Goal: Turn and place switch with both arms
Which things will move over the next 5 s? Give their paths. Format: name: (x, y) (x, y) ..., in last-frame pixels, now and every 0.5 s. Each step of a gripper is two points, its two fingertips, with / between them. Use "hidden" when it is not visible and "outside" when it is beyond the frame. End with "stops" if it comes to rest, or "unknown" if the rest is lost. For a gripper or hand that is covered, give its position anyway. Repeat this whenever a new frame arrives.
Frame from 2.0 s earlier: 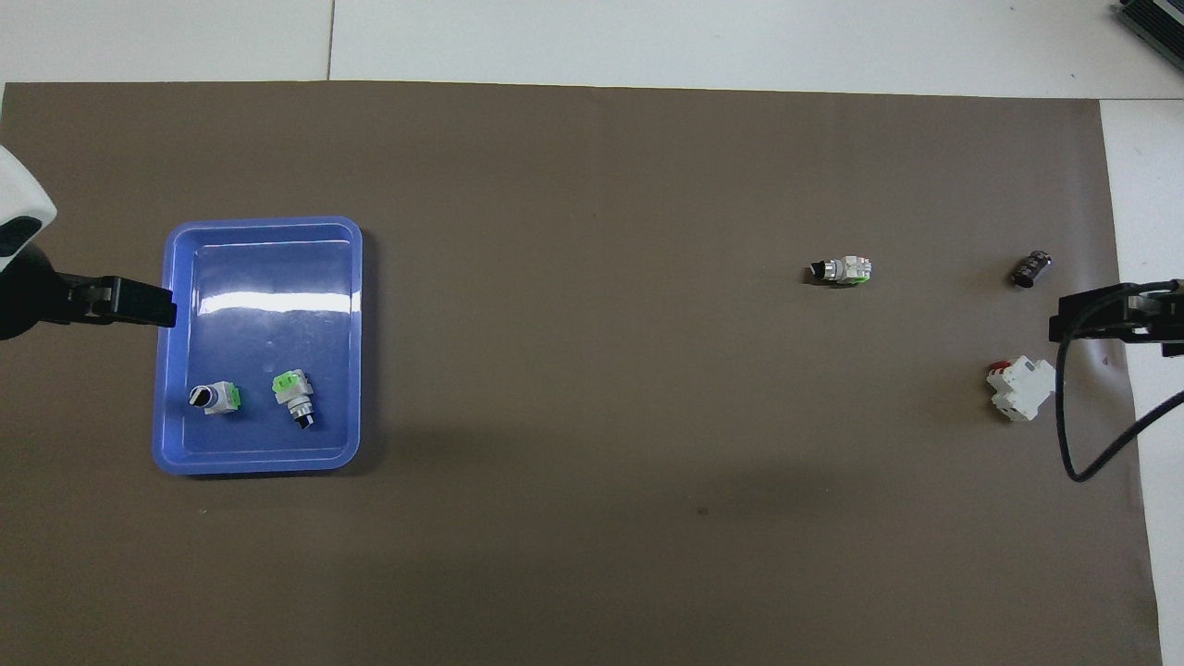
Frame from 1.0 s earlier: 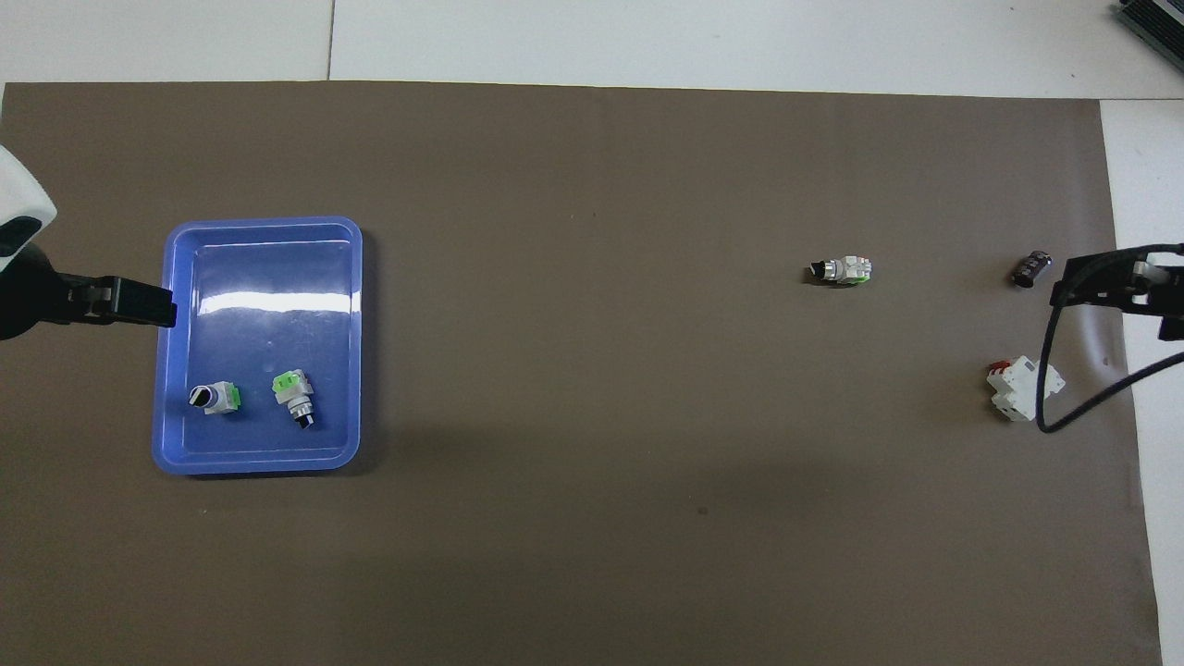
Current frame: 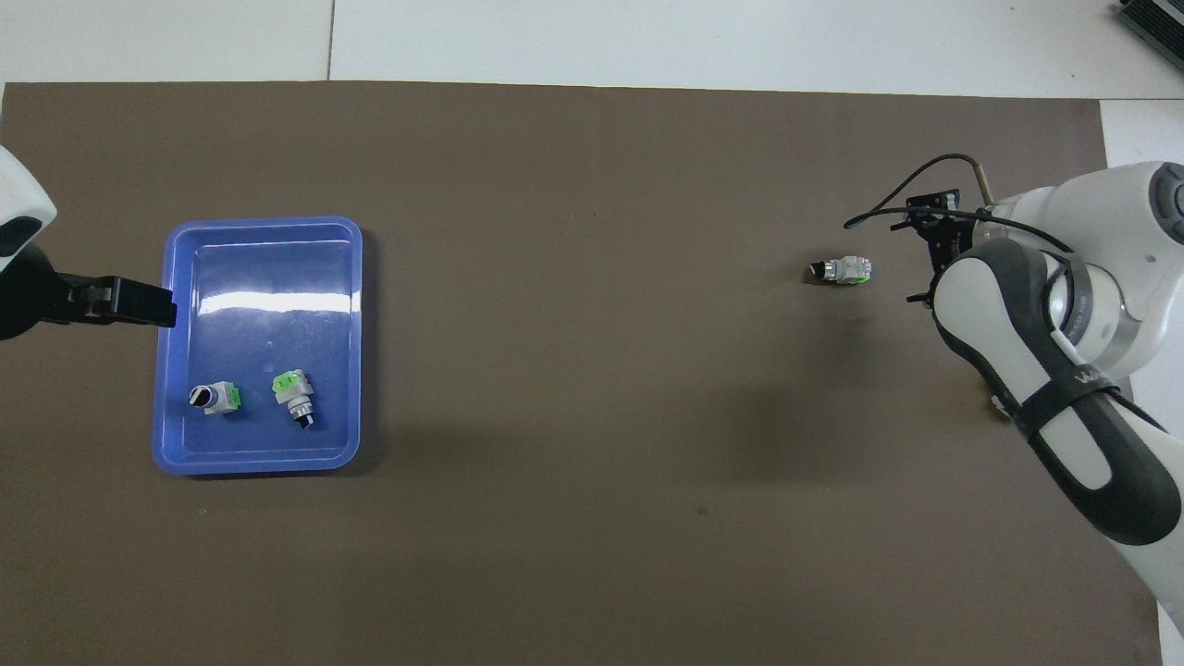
white rotary switch with black knob and orange base: (840, 270) (840, 270) (840, 270) (840, 281) (790, 249) (677, 225) (483, 279) (459, 300) stops
robot's left gripper: (167, 315)/(68, 312) (167, 315)/(68, 312) (167, 315)/(68, 312) (167, 315)/(68, 312) (168, 317)/(69, 315) (210, 340)/(116, 335) (338, 332)/(267, 372) (386, 323)/(349, 375) (407, 299)/(380, 345) (458, 303)/(438, 334) (443, 281)/(426, 312)
robot's right gripper: (910, 295)/(895, 230) (864, 316)/(856, 255) (855, 316)/(847, 257) (848, 294)/(843, 268) (796, 264)/(793, 237) (681, 243)/(682, 210) (484, 302)/(485, 265) (464, 324)/(464, 287) (466, 320)/(466, 284) stops

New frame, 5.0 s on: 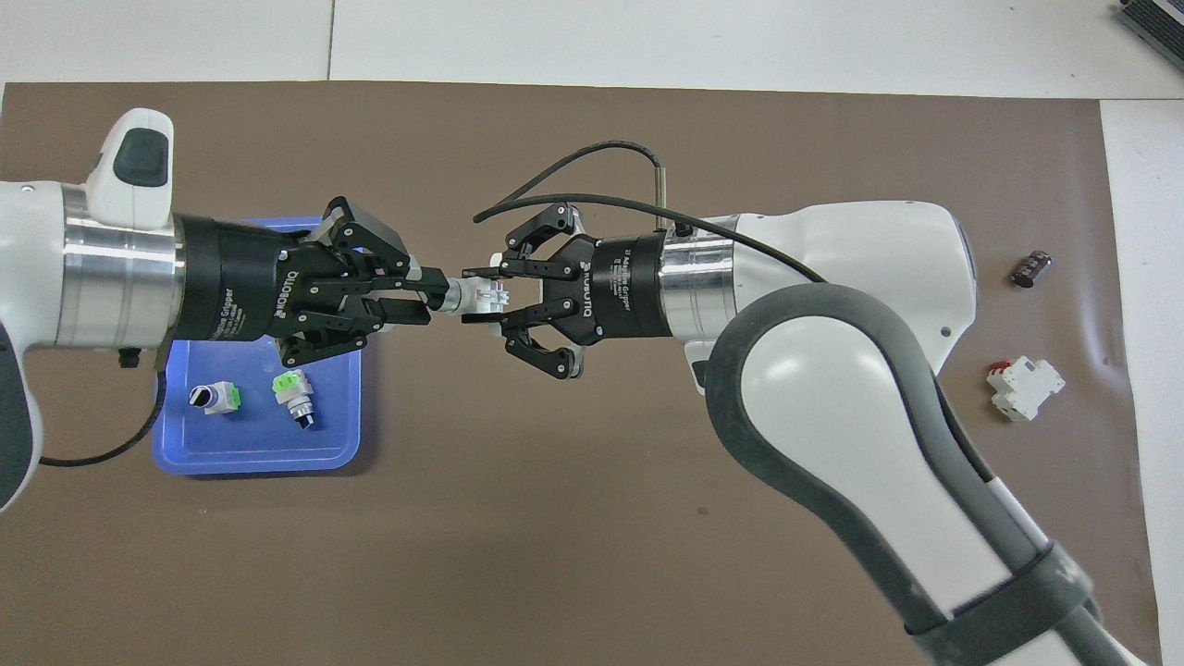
white rotary switch with black knob and orange base: (464, 296) (465, 295) (466, 294) (465, 294) (459, 293) (452, 292) (449, 292) (420, 279) (380, 271) (360, 291) (348, 326)
robot's left gripper: (442, 281)/(425, 311) (441, 290)/(431, 305) (439, 294)/(434, 302) (440, 290)/(436, 300) (434, 282)/(435, 293) (424, 278)/(428, 287) (418, 280)/(424, 287) (417, 280)/(424, 287) (349, 256)/(355, 263) (339, 283)/(341, 293) (339, 322)/(335, 330)
robot's right gripper: (468, 315)/(468, 278) (470, 311)/(471, 275) (470, 313)/(470, 276) (471, 313)/(471, 276) (467, 311)/(468, 275) (460, 310)/(462, 274) (456, 312)/(457, 277) (456, 312)/(458, 276) (533, 332)/(525, 228) (763, 279)/(711, 213) (987, 254)/(911, 219)

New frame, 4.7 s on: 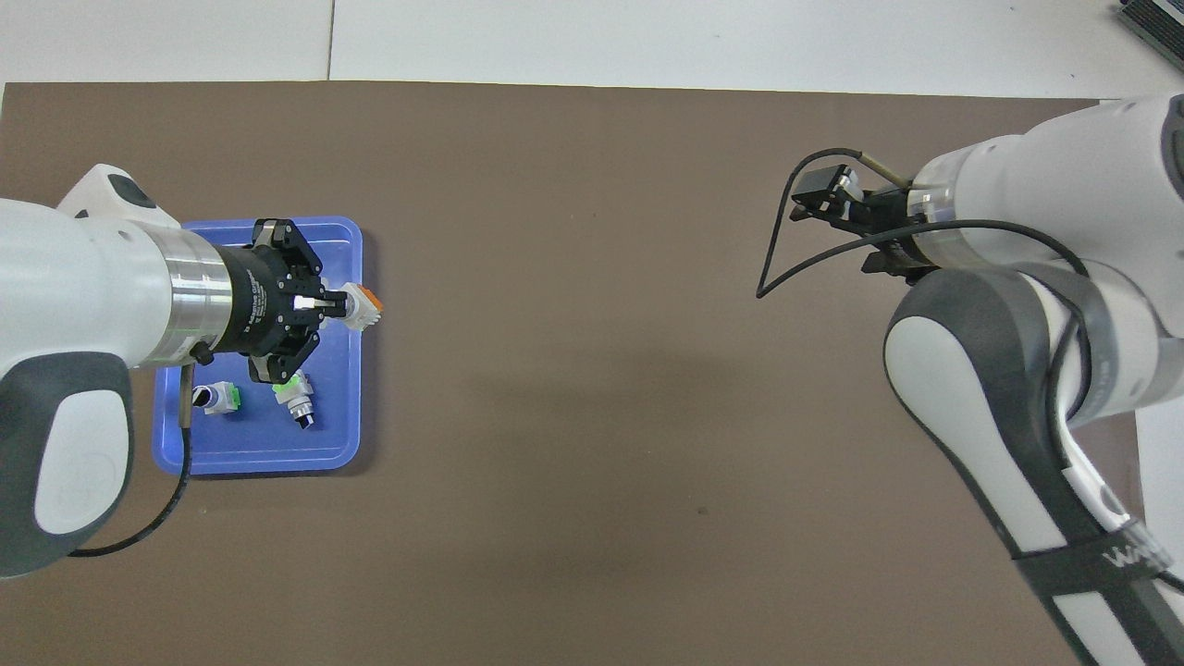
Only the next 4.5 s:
white rotary switch with black knob and orange base: (352, 305) (345, 344) (321, 361) (272, 362) (254, 369) (251, 374) (239, 361) (231, 350) stops
robot's left gripper: (337, 298)/(337, 308) (336, 341)/(330, 348) (309, 363)/(301, 367) (249, 367)/(241, 368) (229, 374)/(221, 374) (239, 381)/(229, 380) (235, 352)/(168, 338) (187, 363)/(99, 343) (205, 386)/(101, 369) (196, 365)/(94, 352)
robot's right gripper: (869, 259)/(804, 212) (1092, 272)/(1006, 242) (1151, 313)/(1049, 291) (1143, 322)/(1041, 301) (1150, 323)/(1046, 302) stops

